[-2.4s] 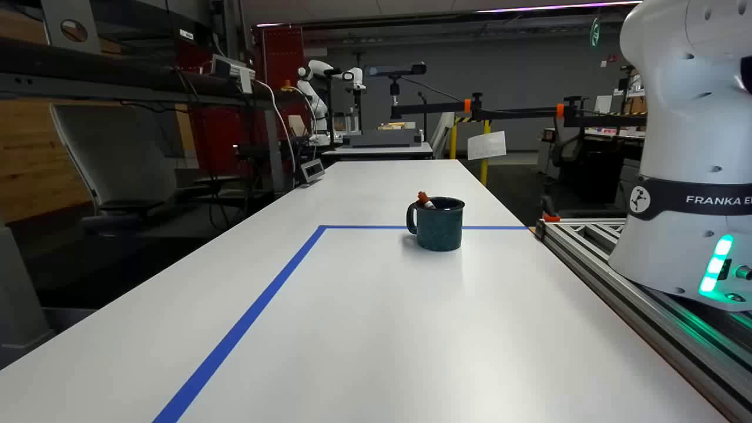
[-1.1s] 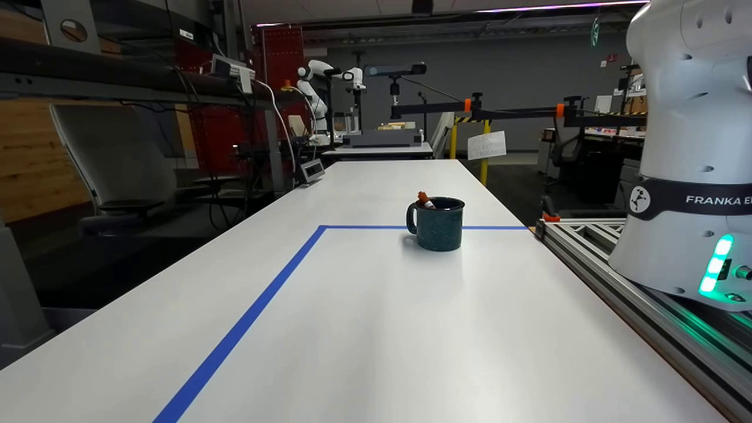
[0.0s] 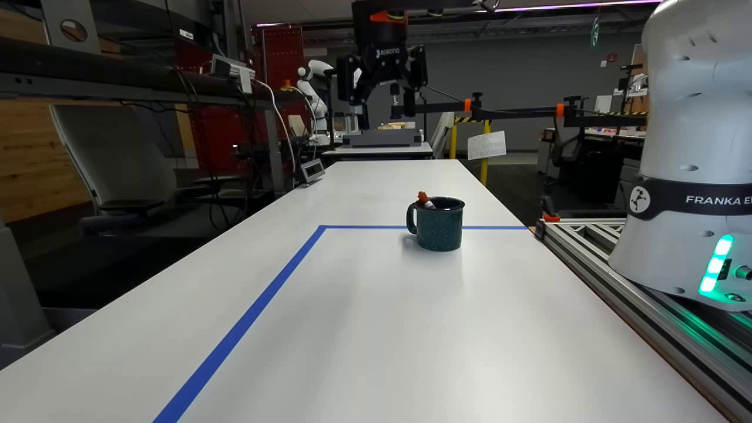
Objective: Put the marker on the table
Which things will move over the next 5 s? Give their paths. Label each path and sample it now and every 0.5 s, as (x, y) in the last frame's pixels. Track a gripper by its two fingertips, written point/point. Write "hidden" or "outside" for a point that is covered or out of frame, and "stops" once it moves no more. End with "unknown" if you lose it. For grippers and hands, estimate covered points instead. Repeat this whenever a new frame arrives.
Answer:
gripper: (408, 117)/(367, 129) (419, 132)/(390, 146) (404, 147)/(376, 158) (409, 154)/(382, 165) (426, 163)/(405, 175) (420, 165)/(402, 176) (430, 177)/(414, 189) (439, 183)/(421, 194) (444, 188)/(425, 199) (444, 196)/(431, 204) (442, 198)/(429, 205)

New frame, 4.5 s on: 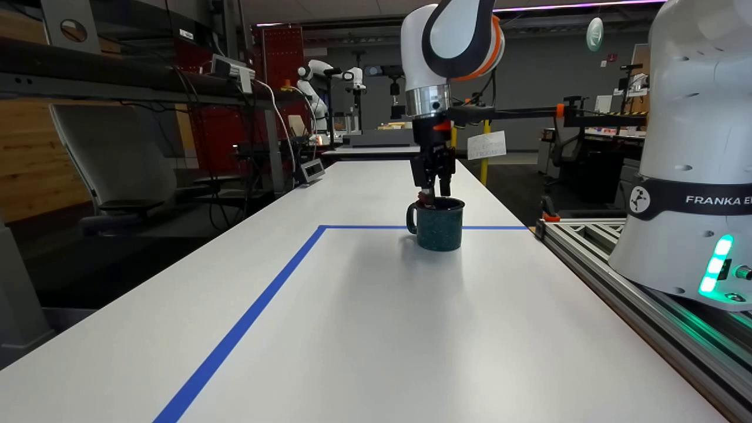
brown and white marker: (438, 217) (438, 217) (438, 217) (438, 217) (439, 210) (434, 194) (414, 181) (400, 182) (397, 211) (395, 240) (384, 243)
gripper: (445, 196)/(431, 205) (442, 198)/(429, 205) (438, 203)/(428, 209) (436, 211)/(432, 214) (435, 206)/(432, 209) (435, 182)/(432, 184) (415, 160)/(411, 161) (398, 180)/(392, 181) (401, 218)/(394, 219) (393, 237)/(387, 239) (381, 239)/(376, 241)

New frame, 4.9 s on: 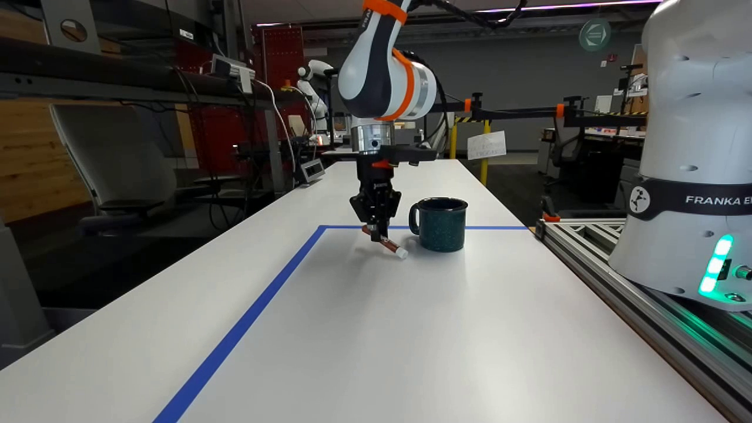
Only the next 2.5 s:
brown and white marker: (385, 242) (377, 248) stops
gripper: (383, 239)/(377, 241) (390, 237)/(377, 244) (397, 213)/(380, 227) (396, 193)/(388, 207) (418, 184)/(414, 196) (414, 179)/(409, 190)

